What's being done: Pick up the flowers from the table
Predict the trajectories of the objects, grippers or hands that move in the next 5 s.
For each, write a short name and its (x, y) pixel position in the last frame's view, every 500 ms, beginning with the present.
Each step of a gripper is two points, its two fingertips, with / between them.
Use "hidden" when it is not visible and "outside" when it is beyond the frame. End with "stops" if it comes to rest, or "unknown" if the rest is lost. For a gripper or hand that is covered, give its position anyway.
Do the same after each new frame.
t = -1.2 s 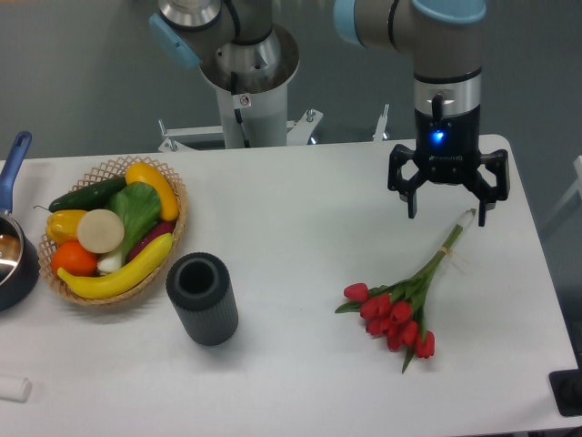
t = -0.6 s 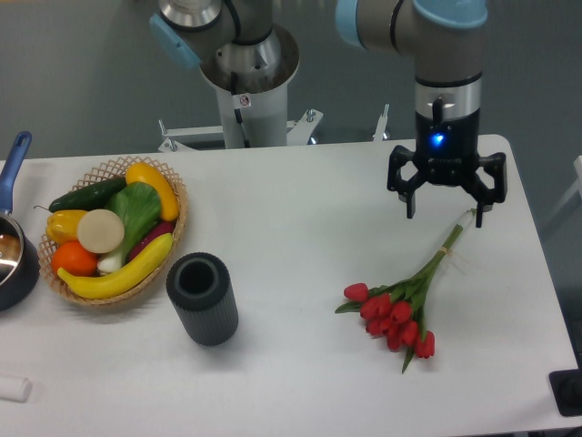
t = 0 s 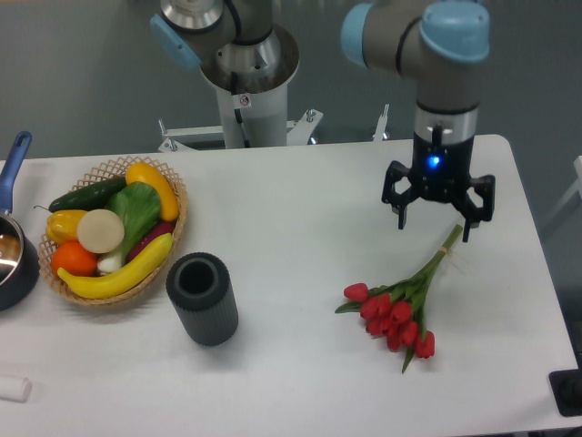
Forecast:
bunch of red tulips: (408, 295) (408, 295) (408, 295) (408, 295) (408, 295) (408, 295) (408, 295) (408, 295) (411, 295) (415, 296) (411, 282)
gripper: (464, 237)/(405, 226) (453, 262)/(402, 245) (448, 275)/(399, 256) (448, 278)/(404, 255) (443, 281)/(401, 257) (443, 284)/(401, 261) (435, 284)/(408, 270) (431, 281)/(415, 273) (432, 280)/(418, 274) (439, 277)/(427, 271) (426, 279)/(412, 273)

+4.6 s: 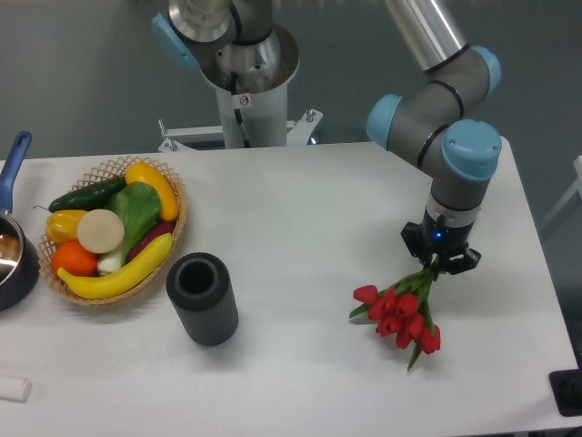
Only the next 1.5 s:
bunch of red tulips: (416, 296) (410, 279) (404, 261) (400, 248)
gripper: (440, 277)/(427, 271) (422, 280)/(408, 275) (406, 267)/(389, 262) (418, 236)/(400, 230)

